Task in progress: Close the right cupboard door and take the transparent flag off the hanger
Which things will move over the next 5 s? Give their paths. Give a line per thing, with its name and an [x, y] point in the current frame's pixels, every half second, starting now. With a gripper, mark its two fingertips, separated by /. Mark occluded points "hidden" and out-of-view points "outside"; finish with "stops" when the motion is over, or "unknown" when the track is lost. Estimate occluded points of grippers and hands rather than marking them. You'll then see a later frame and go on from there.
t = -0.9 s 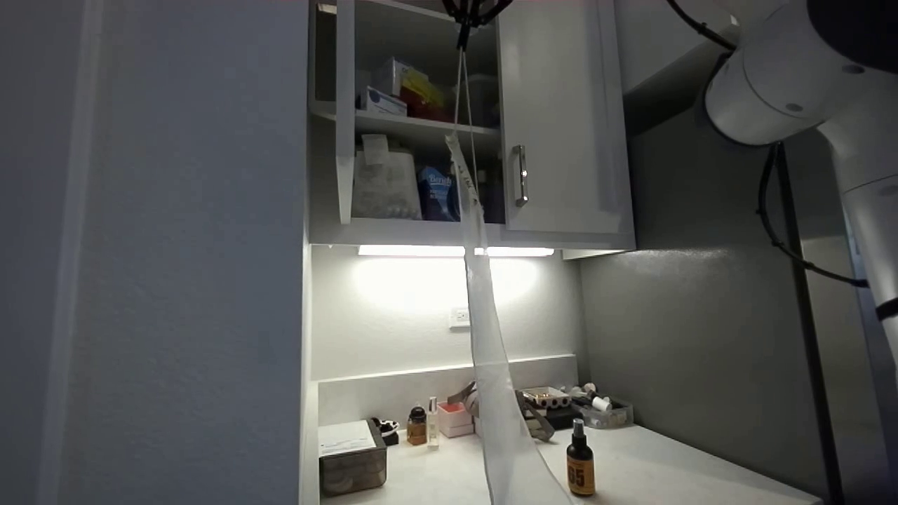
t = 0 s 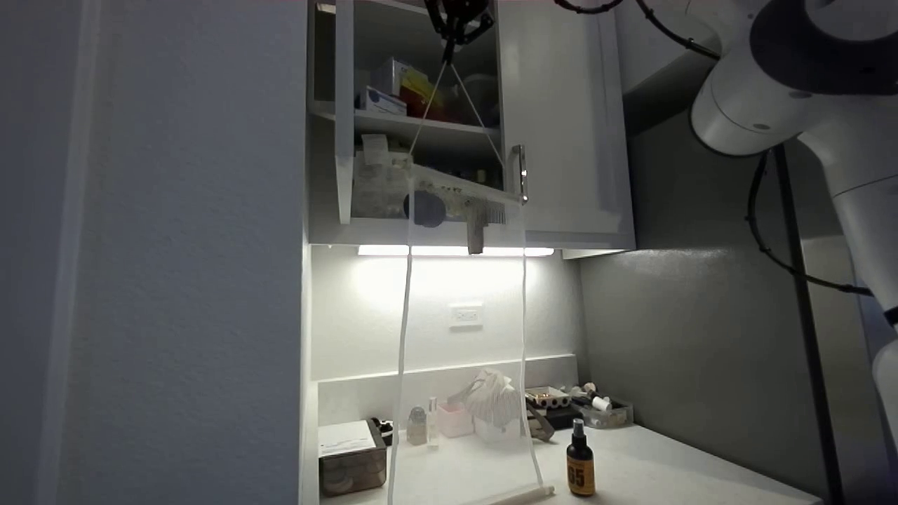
transparent mesh flag: [464, 341] [462, 366] [464, 384] [464, 400] [468, 410] [473, 419] [478, 432] [480, 439] [483, 445] stops
gripper: [448, 63]/[448, 63] [447, 92]/[446, 92] [464, 124]/[463, 124] [469, 151]/[469, 150] [476, 162]/[476, 162] [479, 179]/[478, 179] [473, 206]/[473, 206] [472, 225]/[471, 225] [476, 235]/[476, 235] stops

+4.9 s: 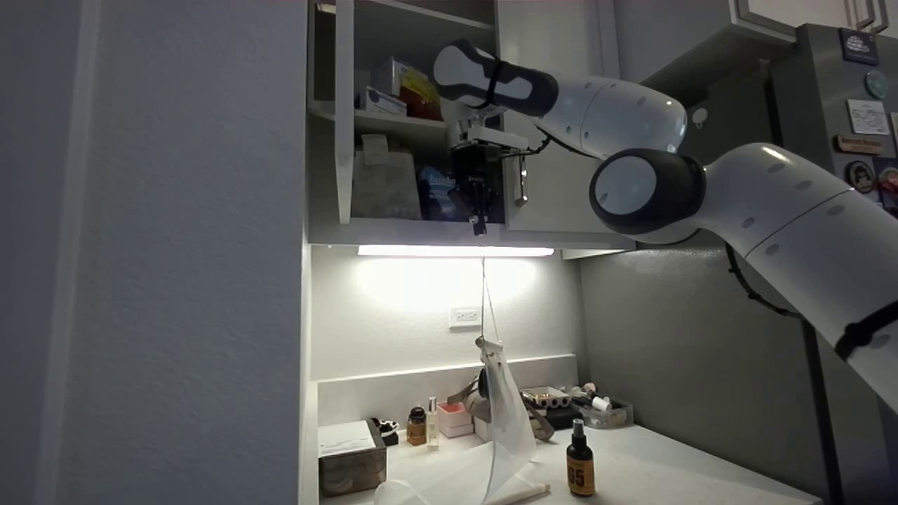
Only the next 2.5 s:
transparent mesh flag: [488, 446] [491, 464] [483, 478] stops
gripper: [481, 235]/[480, 235] [490, 234]/[472, 234] [497, 228]/[467, 227] [514, 212]/[484, 210] [538, 184]/[507, 180] [563, 151]/[532, 146]

